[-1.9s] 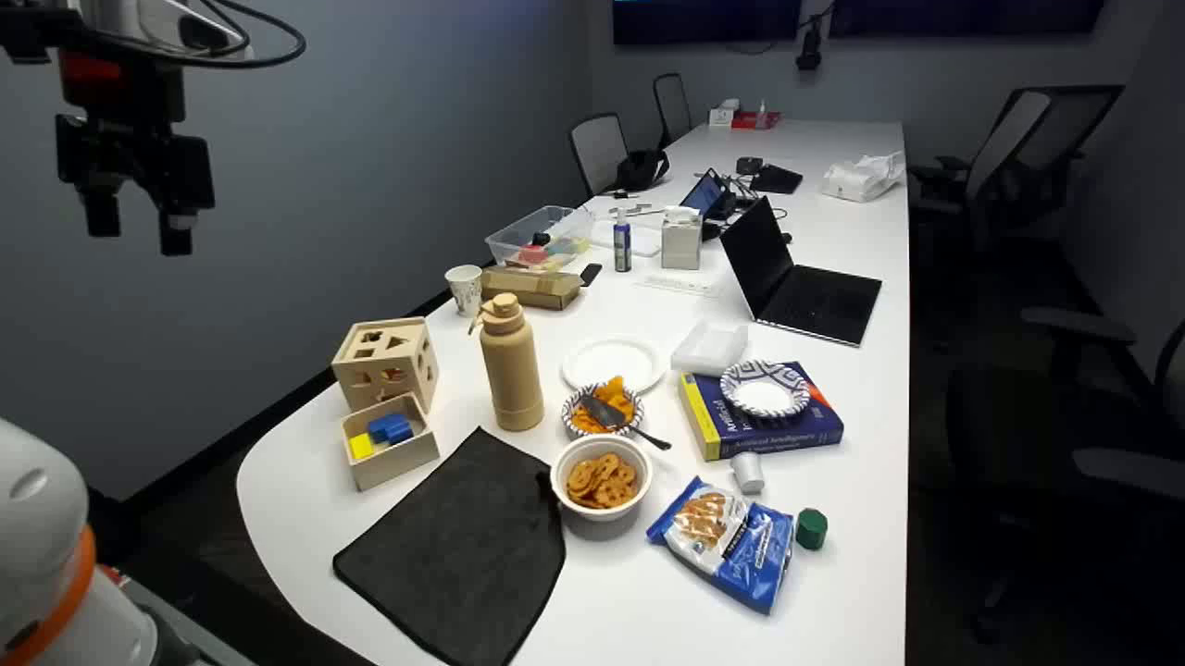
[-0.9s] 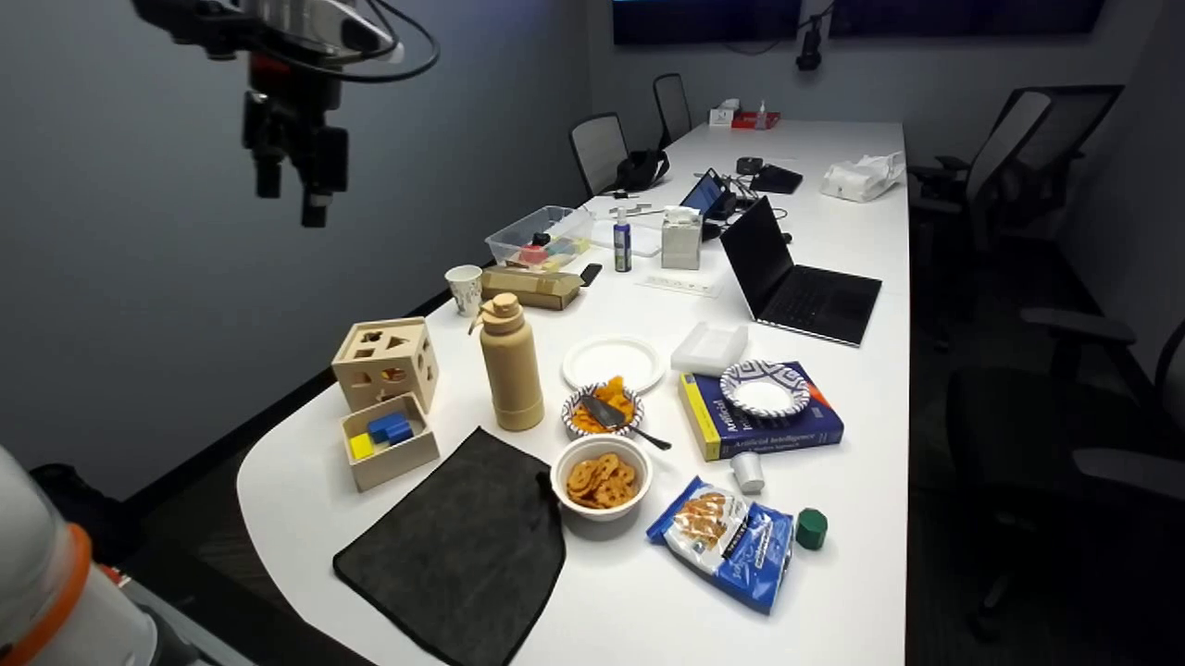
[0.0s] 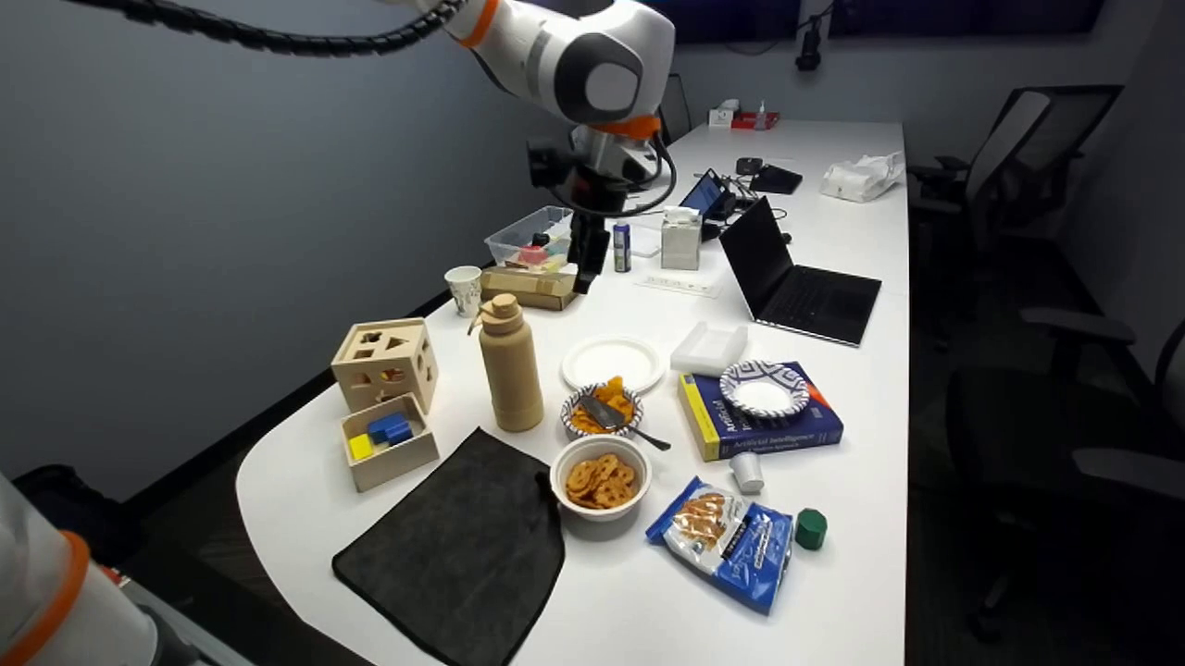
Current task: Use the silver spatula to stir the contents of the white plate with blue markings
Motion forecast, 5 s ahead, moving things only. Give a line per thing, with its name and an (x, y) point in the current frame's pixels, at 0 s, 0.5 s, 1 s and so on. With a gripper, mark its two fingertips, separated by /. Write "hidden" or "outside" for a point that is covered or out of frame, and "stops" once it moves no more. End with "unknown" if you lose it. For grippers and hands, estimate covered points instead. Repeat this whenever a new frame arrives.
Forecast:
gripper: (581, 292)/(574, 265) (633, 363)/(634, 336) (645, 407)/(648, 382) (643, 415)/(648, 391) (622, 417)/(637, 402) (622, 418)/(649, 412) (635, 427)/(668, 426) (632, 432)/(665, 439) (632, 431)/(667, 439) (635, 437)/(670, 447) (630, 443)/(664, 454)

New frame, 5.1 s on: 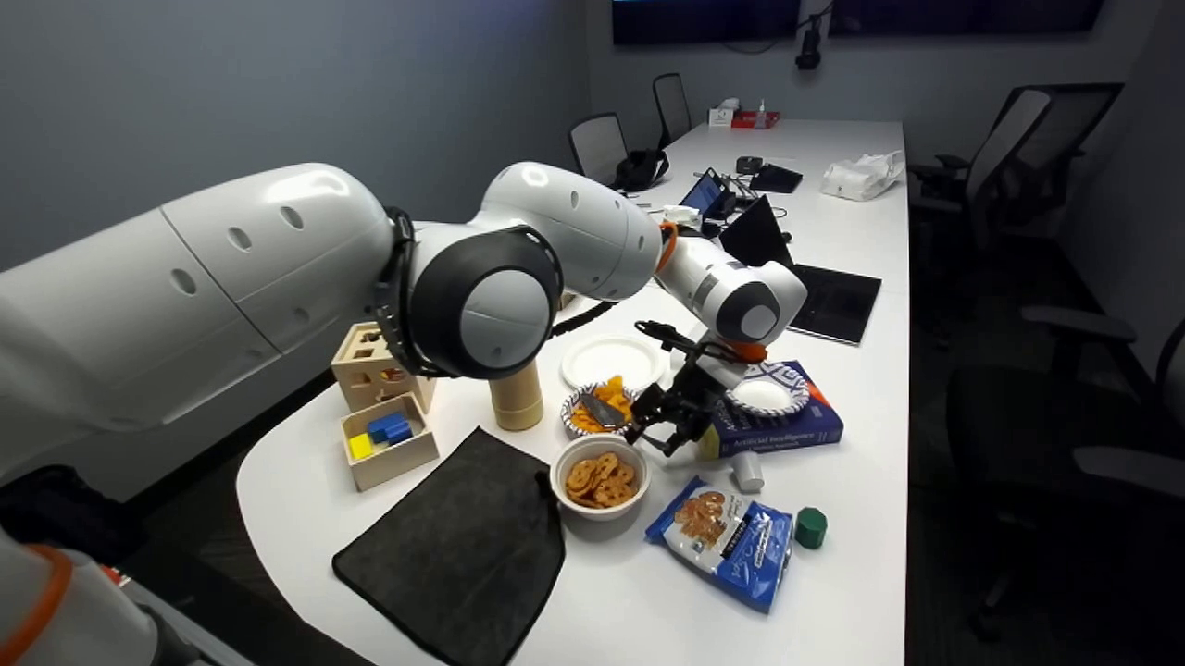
silver spatula: (617, 418) (616, 419) (615, 420) (615, 421) (617, 417) (621, 408) (625, 400) stops
gripper: (630, 444)/(665, 455) (637, 448)/(663, 456) (640, 449)/(655, 454) (644, 448)/(658, 452) (651, 448)/(653, 449) (652, 447)/(653, 448) (663, 426)/(664, 427) (666, 407)/(668, 407) (679, 406)/(681, 406) (686, 406)/(688, 406) (668, 406)/(670, 407)

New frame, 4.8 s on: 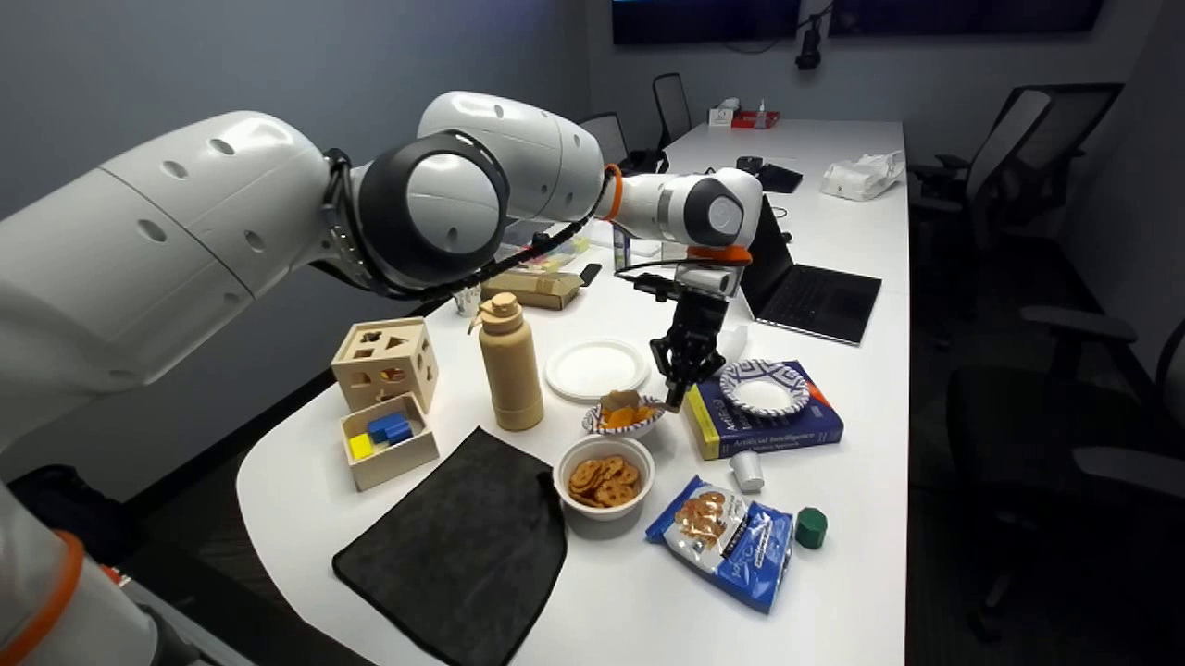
silver spatula: (633, 401) (634, 399) (635, 396) (647, 398) (661, 401) (672, 404) (663, 416) stops
white bowl of pretzels: (604, 477) (604, 477) (604, 477) (604, 477) (604, 477) (603, 478) (597, 489) (592, 496) stops
gripper: (674, 406)/(675, 406) (664, 406)/(665, 406) (677, 395)/(679, 395) (682, 390)/(684, 390) (699, 394)/(701, 394) (707, 401)/(709, 402) (700, 415)/(701, 415) (689, 416)/(690, 416) (701, 407)/(702, 407) stops

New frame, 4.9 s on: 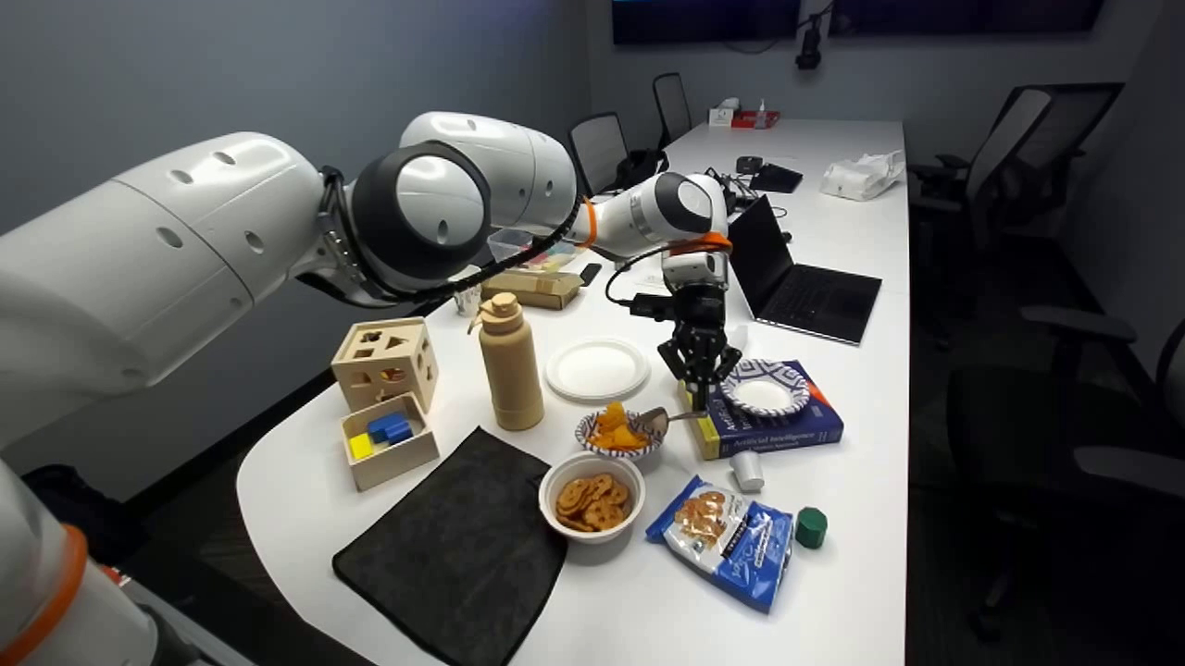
silver spatula: (661, 420) (647, 426) (609, 427) (606, 424) (612, 427) (620, 436) (618, 432) (616, 427) (617, 424) (634, 425) (626, 432)
white plate with blue markings holding orange chips: (618, 435) (607, 439) (598, 440) (598, 440) (598, 440) (598, 440) (595, 440) (592, 439) (589, 438) (587, 438) (573, 440)
gripper: (702, 410)/(704, 410) (689, 415)/(691, 415) (660, 419)/(662, 420) (656, 415)/(658, 416) (661, 418)/(663, 419) (666, 426)/(668, 426) (662, 420)/(664, 421) (655, 417)/(657, 418) (662, 411)/(663, 411) (681, 407)/(683, 408) (673, 415)/(675, 415)

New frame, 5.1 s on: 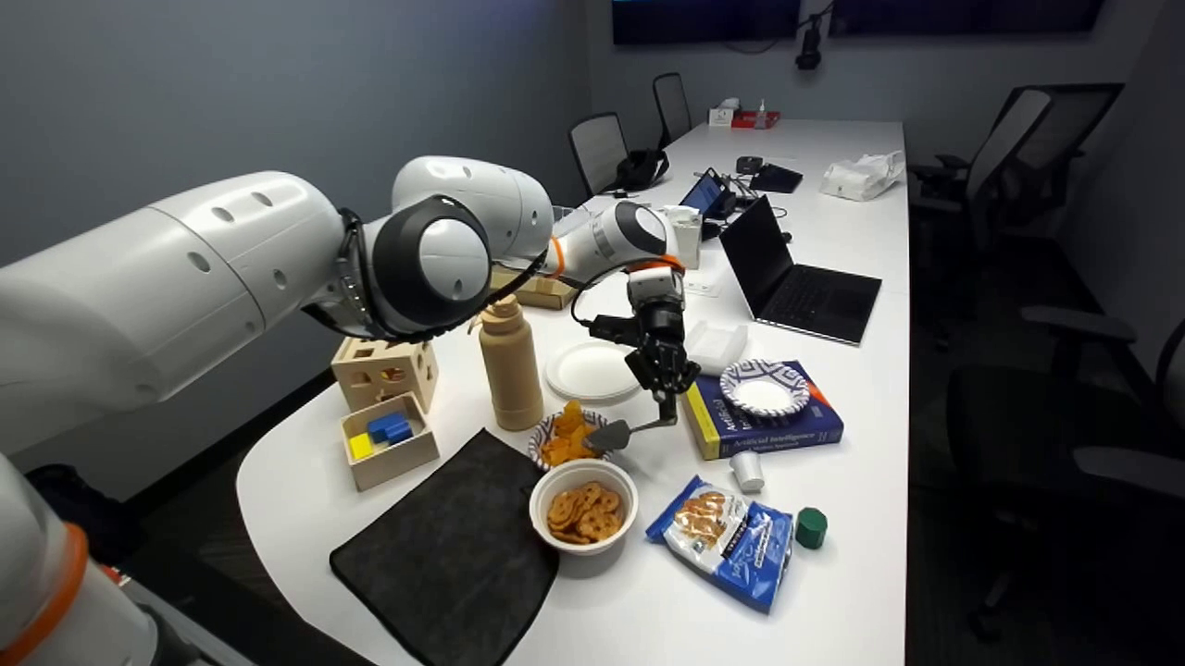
silver spatula: (624, 433) (600, 429) (605, 427) (601, 437) (594, 444) (585, 440) (585, 435) (577, 432) (571, 429) stops
gripper: (670, 416)/(671, 417) (649, 416)/(650, 416) (655, 415)/(656, 415) (663, 421)/(664, 422) (648, 431)/(649, 432) (636, 428)/(637, 428) (637, 428)/(638, 428) (629, 433)/(630, 433) (622, 436)/(624, 436) (620, 447)/(622, 448) (609, 455)/(610, 456)

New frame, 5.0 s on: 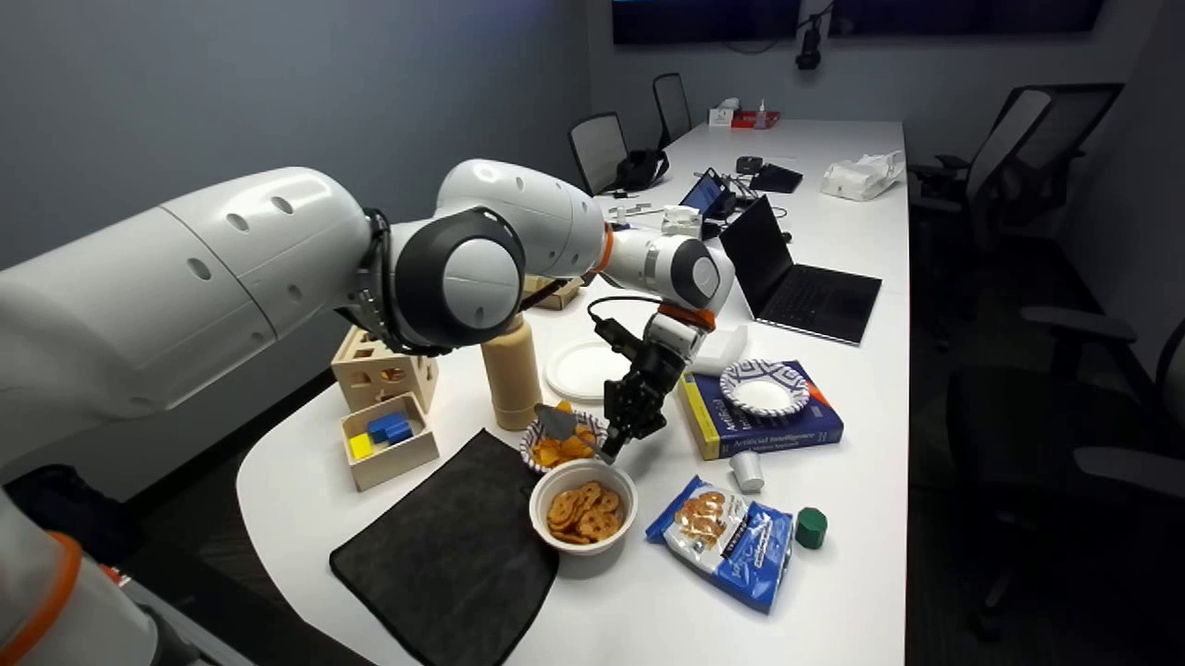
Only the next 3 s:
silver spatula: (567, 431) (574, 426) (580, 421) (587, 416) (583, 416) (577, 421) (572, 429)
gripper: (609, 455)/(610, 456) (599, 454)/(601, 455) (597, 454)/(598, 455) (594, 456)/(596, 457) (585, 452)/(586, 454) (581, 464)/(582, 465) (578, 468)/(580, 469)

